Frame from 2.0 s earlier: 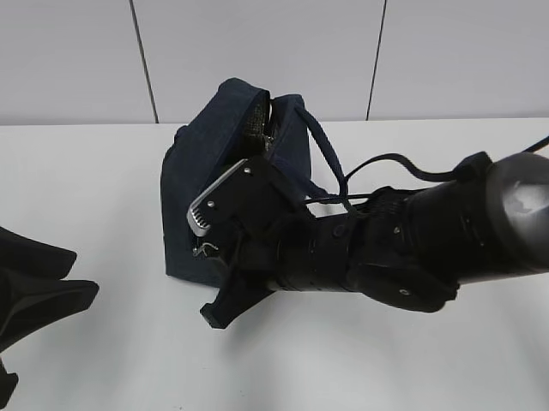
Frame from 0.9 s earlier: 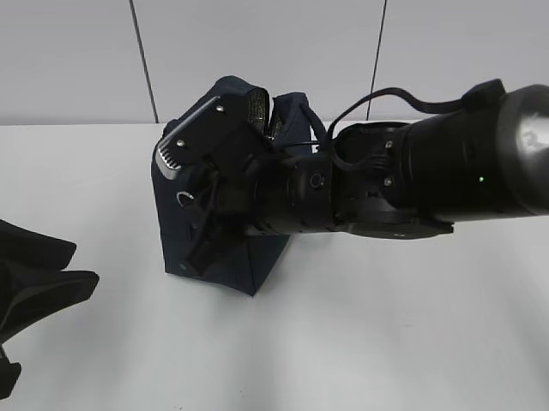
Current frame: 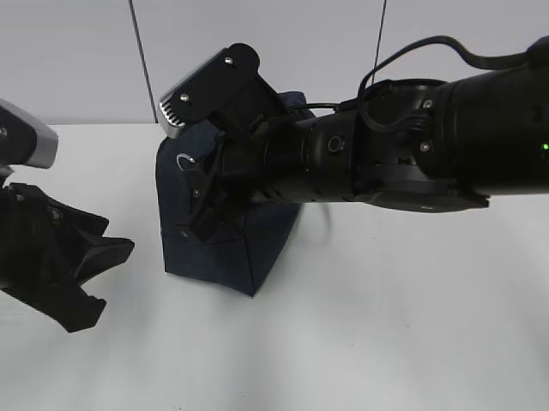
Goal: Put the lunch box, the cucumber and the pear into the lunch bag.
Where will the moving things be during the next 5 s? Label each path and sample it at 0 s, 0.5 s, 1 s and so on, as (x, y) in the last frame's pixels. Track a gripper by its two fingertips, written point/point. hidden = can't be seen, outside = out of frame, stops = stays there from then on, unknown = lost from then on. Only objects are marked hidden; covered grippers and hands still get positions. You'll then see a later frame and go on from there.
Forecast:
dark blue lunch bag: (232, 187) (232, 187) (232, 187) (232, 187) (233, 188) (232, 192) (230, 198) (229, 204) (230, 208) stops
robot's left gripper: (110, 237)/(127, 251) (154, 244)/(168, 258) (125, 211)/(136, 224) (154, 221)/(165, 231) (177, 217)/(185, 223) (183, 231)/(184, 231) (178, 246)/(178, 247) (175, 246)/(175, 246) (170, 254)/(170, 255) (167, 261)/(167, 261) (167, 261)/(167, 261)
robot's right gripper: (199, 169)/(199, 169) (199, 169)/(199, 169) (200, 169)/(200, 169) (200, 169)/(200, 169) (200, 169)/(200, 169) (201, 153)/(201, 153) (207, 116)/(207, 116) (244, 72)/(244, 72) (271, 65)/(271, 65) (268, 63)/(268, 63) (289, 83)/(289, 83)

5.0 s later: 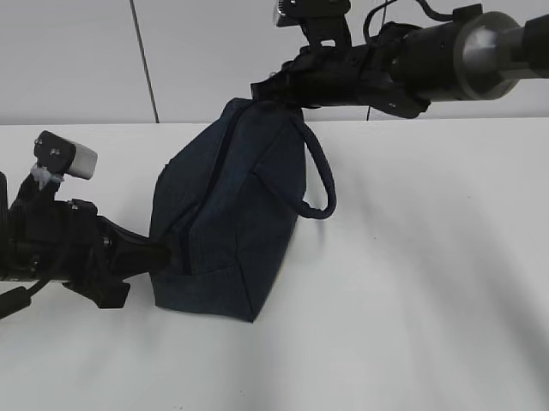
robot's left gripper: (167, 261)/(167, 261) (167, 260)/(167, 261) (166, 262)/(167, 264) (138, 242)/(156, 262) (71, 230)/(96, 249) (8, 247)/(31, 274) outside outside outside outside outside
robot's right gripper: (290, 84)/(290, 84) (294, 93)/(294, 93) (296, 93)/(302, 95) (284, 42)/(315, 46) (306, 63)/(337, 63) (274, 136)/(299, 137) (335, 88)/(358, 76) (447, 147)/(476, 130) (458, 180)/(490, 170) outside outside

